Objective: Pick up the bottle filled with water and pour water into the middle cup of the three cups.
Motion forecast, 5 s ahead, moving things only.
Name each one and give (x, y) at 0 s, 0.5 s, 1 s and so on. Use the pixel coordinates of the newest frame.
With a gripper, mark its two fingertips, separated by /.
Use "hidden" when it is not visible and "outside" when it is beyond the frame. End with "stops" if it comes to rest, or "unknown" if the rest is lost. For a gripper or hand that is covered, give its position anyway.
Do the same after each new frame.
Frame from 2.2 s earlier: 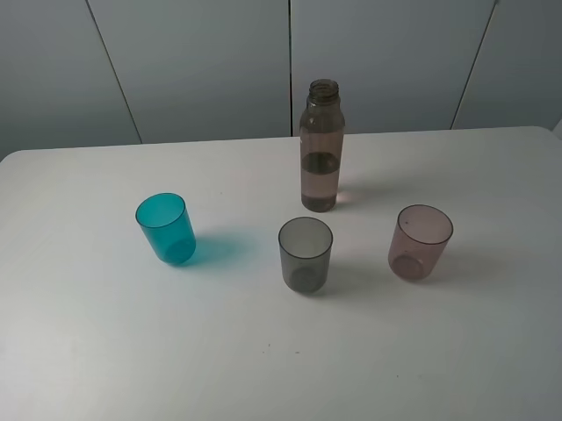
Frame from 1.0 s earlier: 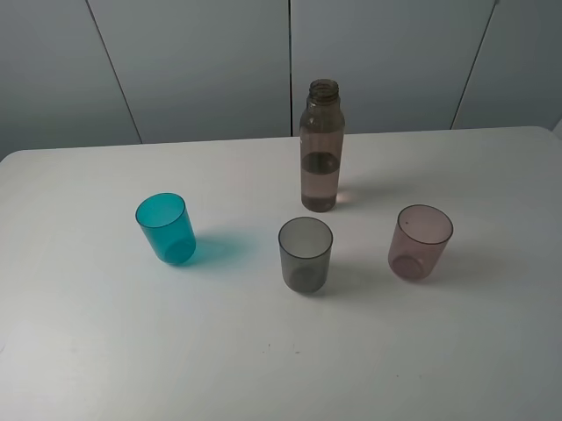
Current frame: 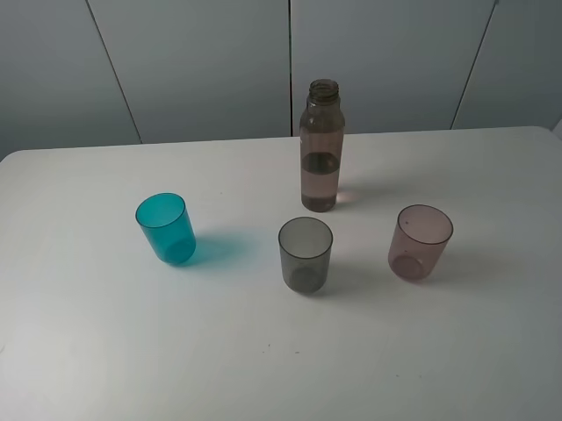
black robot gripper: outside outside outside outside (398, 124)/(395, 115) (385, 148)/(382, 140) (376, 146)/(373, 139) (369, 151)/(367, 143) (355, 166)/(353, 159) (328, 161)/(345, 152) (319, 168)/(340, 156)

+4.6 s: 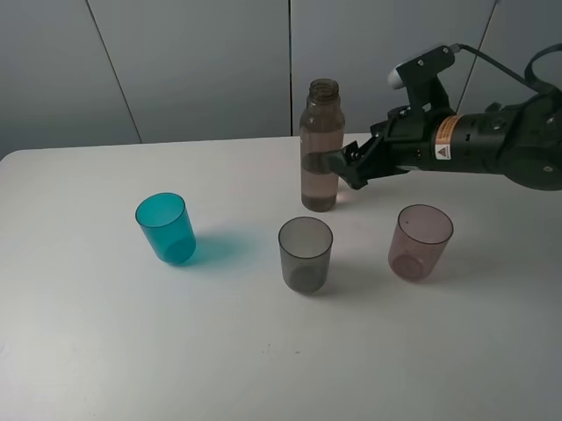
black robot gripper: (322, 159)/(344, 150) (318, 170)/(339, 158) (311, 175)/(332, 158) (298, 165)/(323, 143) (293, 162)/(319, 140) (289, 161)/(317, 139) (287, 165)/(314, 140) (285, 166)/(313, 139) (284, 162)/(313, 135) stops

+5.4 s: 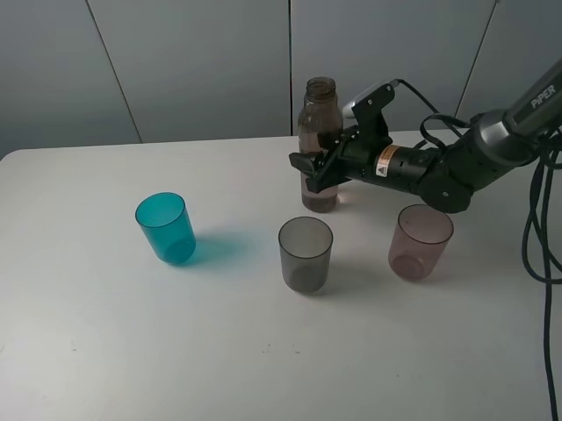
translucent brown water bottle: (320, 146) (332, 107) (360, 123) (358, 127) (356, 138) (353, 143) (350, 149) (348, 152) (346, 151) (343, 148) (339, 145)
black robot gripper: (290, 158)/(311, 139) (301, 128)/(327, 99) (331, 144)/(357, 111) (334, 151)/(362, 107) (334, 163)/(353, 112) (335, 167)/(343, 115) (337, 171)/(334, 118) (338, 172)/(327, 120) (339, 171)/(325, 121) (339, 166)/(321, 119) (339, 159)/(316, 118)

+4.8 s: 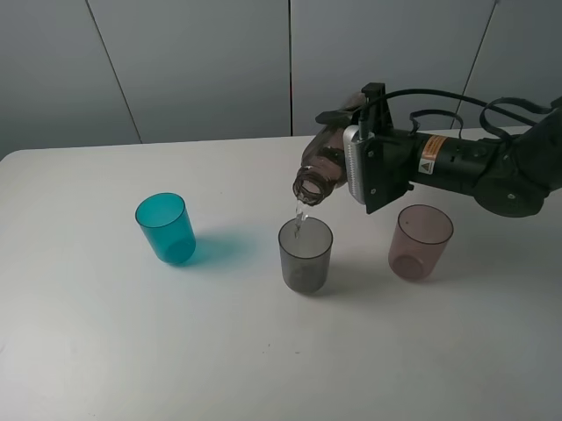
translucent brown water bottle: (339, 146) (339, 144) (341, 140) (342, 139) (343, 133) (342, 126) (336, 125) (335, 128) (338, 125) (403, 104) (435, 105)
black robot gripper: (339, 160)/(316, 118) (339, 157)/(316, 118) (339, 151)/(318, 114) (335, 147)/(317, 114) (333, 143)/(316, 109) (329, 137)/(314, 103) (321, 136)/(306, 103) (320, 140)/(306, 102) (325, 153)/(325, 93) (372, 122)/(397, 91) (399, 115)/(432, 101)

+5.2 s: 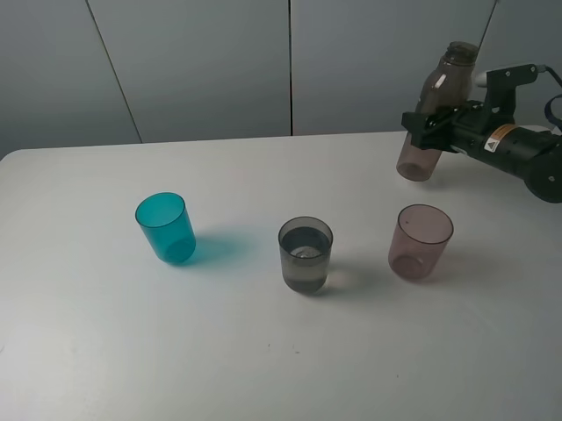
translucent brown water bottle: (437, 112) (431, 126) (427, 130) stops
black robot gripper: (403, 119)/(435, 110) (398, 133)/(431, 124) (390, 141)/(430, 128) (410, 163)/(435, 155) outside outside outside outside outside outside outside

